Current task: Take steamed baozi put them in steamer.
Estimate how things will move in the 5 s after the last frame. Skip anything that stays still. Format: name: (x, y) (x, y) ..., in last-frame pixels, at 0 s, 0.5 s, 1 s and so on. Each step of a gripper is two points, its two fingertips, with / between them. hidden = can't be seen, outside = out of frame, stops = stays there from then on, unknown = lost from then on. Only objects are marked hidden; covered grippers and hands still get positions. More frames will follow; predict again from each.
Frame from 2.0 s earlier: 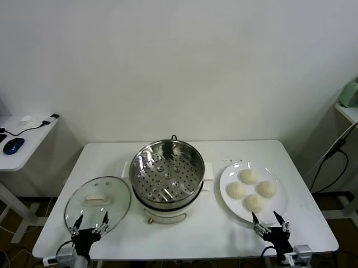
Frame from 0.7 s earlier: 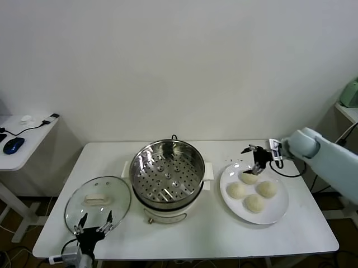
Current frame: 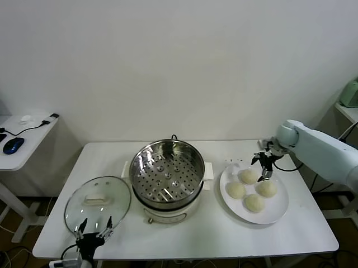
white baozi: (249, 176) (249, 176) (248, 175) (240, 151) (190, 145) (176, 161) (168, 163) (166, 161) stops
robot's left gripper: (87, 218)/(110, 216) (87, 220)/(111, 217) (87, 219)/(111, 217) (90, 217)/(114, 215) (89, 218)/(113, 216) (92, 220)/(115, 218) (92, 221)/(115, 219) (94, 221)/(118, 219) (93, 220)/(116, 218) (89, 218)/(113, 216) (90, 217)/(114, 215)
robot's right gripper: (252, 167)/(258, 184) (249, 168)/(253, 185) (249, 170)/(251, 179) (230, 139)/(235, 148) (181, 146)/(192, 152) (168, 160)/(179, 163) (162, 158)/(174, 162) (162, 148)/(182, 156) (215, 131)/(227, 149) (242, 166)/(248, 185) (239, 179)/(243, 198)

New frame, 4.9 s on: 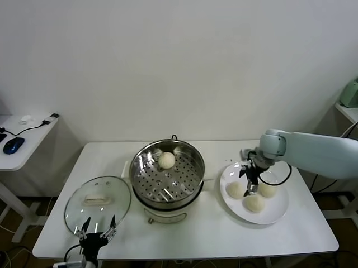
white baozi: (236, 190) (236, 190) (232, 169) (227, 149) (176, 149) (156, 164) (151, 172) stops
robot's right gripper: (241, 179)/(244, 198) (237, 182)/(240, 198) (237, 177)/(239, 189) (223, 137)/(224, 150) (170, 141)/(171, 155) (155, 162)/(155, 175) (150, 165)/(151, 182) (177, 143)/(183, 163) (243, 157)/(251, 177) (256, 184)/(262, 204) (255, 192)/(260, 212)

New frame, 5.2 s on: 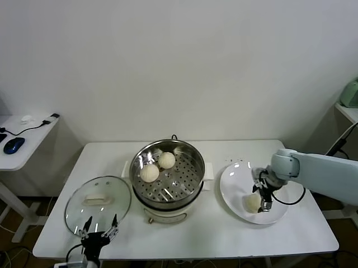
white baozi: (255, 203) (255, 201) (232, 179) (190, 152) (180, 167) (170, 182) (164, 190) stops
robot's right gripper: (255, 192)/(259, 212) (254, 193)/(257, 209) (241, 154)/(248, 170) (179, 150)/(197, 161) (162, 184)/(182, 187) (153, 189)/(175, 191) (173, 162)/(196, 169) (245, 148)/(259, 166) (268, 173)/(276, 191) (268, 179)/(273, 197) (267, 182)/(271, 196)

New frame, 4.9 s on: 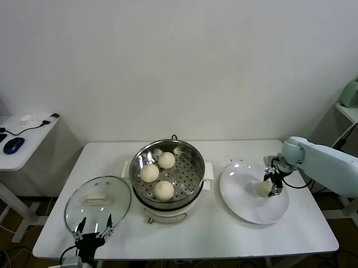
white baozi: (267, 189) (261, 168) (215, 146) (189, 162) (186, 173) stops
robot's left gripper: (85, 218)/(110, 214) (86, 217)/(111, 214) (87, 215)/(112, 212) (87, 216)/(111, 213) (86, 217)/(110, 213) (83, 218)/(107, 214) (85, 215)/(110, 212) (80, 201)/(106, 199) (75, 192)/(102, 192) (64, 193)/(91, 196) (73, 198)/(89, 207)
robot's right gripper: (266, 182)/(271, 197) (259, 161)/(264, 176) (212, 136)/(216, 153) (187, 157)/(190, 173) (187, 166)/(189, 182) (179, 160)/(182, 180) (171, 111)/(165, 130) (226, 89)/(209, 101) (265, 133)/(244, 137) (271, 181)/(250, 182) (275, 197)/(254, 197)

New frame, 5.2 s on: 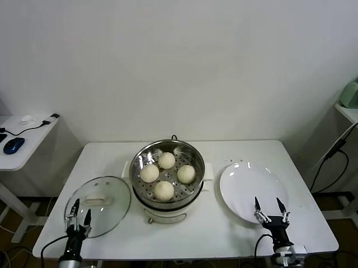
glass lid with white handle: (98, 207) (98, 207) (98, 207) (97, 206) (88, 199) (78, 183) (110, 169) (147, 167) (162, 169) (172, 173) (168, 172)
robot's left gripper: (78, 199)/(90, 209) (87, 192)/(94, 203) (90, 187)/(95, 197) (92, 190)/(94, 194) (86, 189)/(87, 190) (61, 165)/(62, 166) (100, 150)/(101, 151) (138, 146)/(139, 148) (164, 149)/(164, 150) (169, 152)/(169, 153) (165, 153)/(166, 154)

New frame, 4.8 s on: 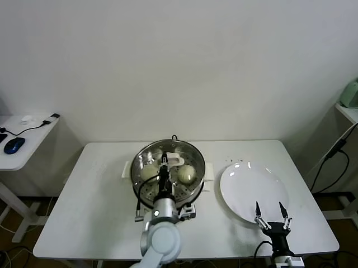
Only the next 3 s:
robot's left gripper: (166, 152)/(166, 153) (166, 153)/(166, 155) (164, 149)/(167, 159) (153, 145)/(165, 161) (98, 151)/(126, 157) (87, 183)/(112, 183) (86, 196)/(110, 196)

